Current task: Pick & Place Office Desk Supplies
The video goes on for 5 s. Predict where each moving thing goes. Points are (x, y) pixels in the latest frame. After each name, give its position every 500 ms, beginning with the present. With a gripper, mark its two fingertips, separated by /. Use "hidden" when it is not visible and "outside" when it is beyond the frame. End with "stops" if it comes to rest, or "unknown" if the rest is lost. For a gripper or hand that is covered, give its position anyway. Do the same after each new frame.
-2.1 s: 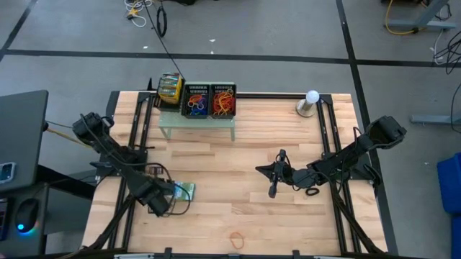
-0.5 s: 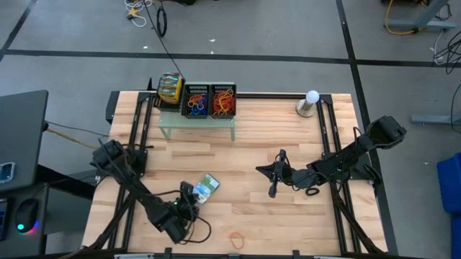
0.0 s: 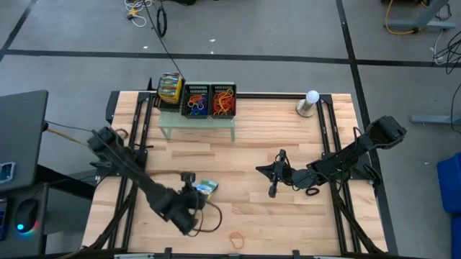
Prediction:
small green and white box: (205, 190) hidden hidden hidden hidden hidden (209, 180) (209, 180) (209, 179) (217, 190) hidden
robot's left gripper: (201, 191)/(201, 191) (207, 184)/(207, 184) (210, 182)/(210, 185) (211, 176)/(212, 183) (211, 170)/(213, 183) (212, 176)/(213, 187) (209, 188)/(209, 195) (208, 189)/(208, 202) (206, 189)/(206, 190) (213, 190)/(213, 190) (217, 192)/(217, 192)
robot's right gripper: (256, 168)/(256, 168) (256, 168)/(256, 168) (256, 169)/(256, 168) (256, 169)/(256, 168) (256, 169)/(256, 168) (256, 169)/(256, 168) (256, 169)/(256, 168) (256, 169)/(256, 168) (256, 169)/(256, 169) (245, 185)/(246, 175) (228, 202)/(228, 188)

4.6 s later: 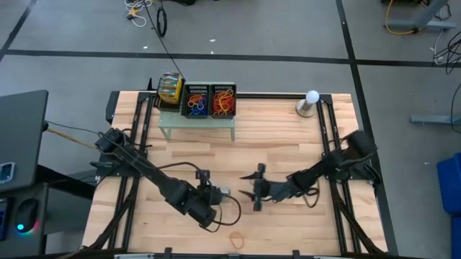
robot's left gripper: (216, 191)/(216, 191) (218, 192)/(218, 192) (221, 192)/(222, 198) (223, 187)/(225, 201) (223, 186)/(225, 197) (223, 184)/(225, 197) (221, 188)/(221, 190) (196, 164)/(195, 166) (176, 121)/(176, 123) (166, 104)/(166, 106) (166, 96)/(166, 98)
robot's right gripper: (240, 189)/(241, 177) (226, 200)/(227, 186) (225, 195)/(226, 190) (225, 194)/(226, 190) (225, 194)/(225, 191) (225, 195)/(225, 191) (224, 195)/(225, 191) (225, 195)/(226, 187) (226, 193)/(226, 193) stops

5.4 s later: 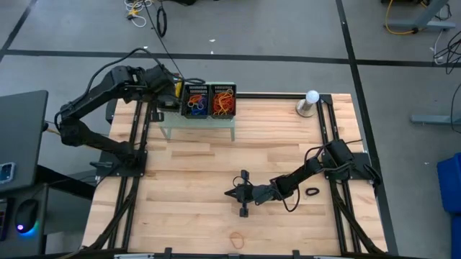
robot's left gripper: (166, 97)/(166, 99) (167, 95)/(167, 97) (170, 97)/(170, 101) (167, 92)/(168, 101) (164, 80)/(167, 88) (198, 101)/(198, 102) (219, 134)/(220, 135) (227, 144)/(227, 145) stops
robot's right gripper: (225, 194)/(225, 193) (225, 194)/(225, 193) (225, 194)/(225, 193) (226, 194)/(226, 193) (225, 192)/(225, 191) (238, 180)/(238, 180) (252, 173)/(252, 172) (274, 182)/(274, 181) (302, 188)/(304, 181) (314, 192)/(315, 185) (310, 192)/(310, 191)

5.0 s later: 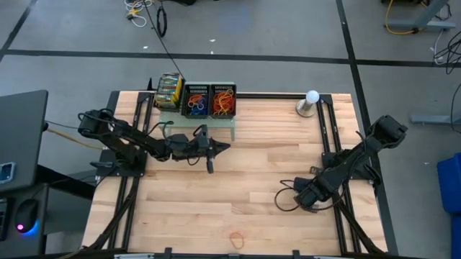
black elastic loop: hidden (275, 185) (259, 181) (256, 181) (251, 174) (231, 150) (207, 122) hidden hidden hidden hidden
robot's left gripper: (230, 145)/(230, 145) (234, 159)/(234, 160) (247, 174)/(249, 179) (251, 176)/(255, 183) (252, 180)/(253, 181) (232, 155)/(232, 156) (204, 115)/(204, 116) (196, 97)/(197, 99) (192, 93)/(196, 97) (208, 118)/(209, 119) (209, 149)/(209, 149)
robot's right gripper: (310, 192)/(310, 191) (278, 185)/(278, 184) (259, 179)/(260, 179) (256, 179)/(257, 178) (254, 179)/(256, 176) (253, 179)/(256, 174) (254, 180)/(254, 179) (254, 181)/(254, 180) (254, 182)/(254, 181) (254, 182)/(254, 181) (252, 185)/(252, 185)

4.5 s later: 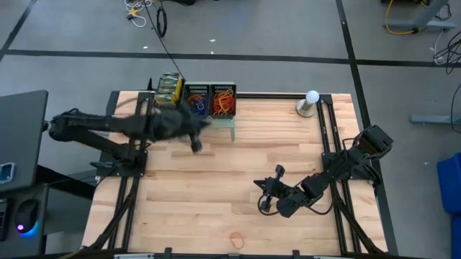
robot's left gripper: (208, 118)/(209, 119) (209, 149)/(209, 149) stops
robot's right gripper: (254, 182)/(254, 181) (252, 185)/(252, 185) (250, 211)/(250, 210) (238, 238)/(240, 232) (234, 235)/(235, 230) (235, 236)/(236, 231) (236, 231)/(236, 231) (236, 209)/(236, 209) (238, 231)/(239, 224) (239, 235)/(239, 228) (238, 234)/(238, 228)

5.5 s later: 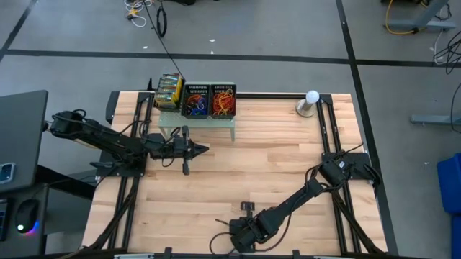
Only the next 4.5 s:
robot's left gripper: (209, 148)/(209, 149) (209, 148)/(209, 149) (209, 148)/(209, 149) (209, 146)/(208, 147) (202, 133)/(202, 133) (197, 127)/(197, 128) (191, 126)/(191, 127) (182, 121)/(182, 121) (176, 116)/(177, 116) (176, 121)/(176, 122)
robot's right gripper: (239, 227)/(239, 226) (234, 192)/(234, 192) (235, 115)/(235, 115) (228, 90)/(228, 90) (225, 91)/(228, 87) (225, 99)/(225, 98) (247, 118)/(247, 118) (269, 124)/(269, 124) (284, 128)/(285, 128) (292, 127)/(292, 127)

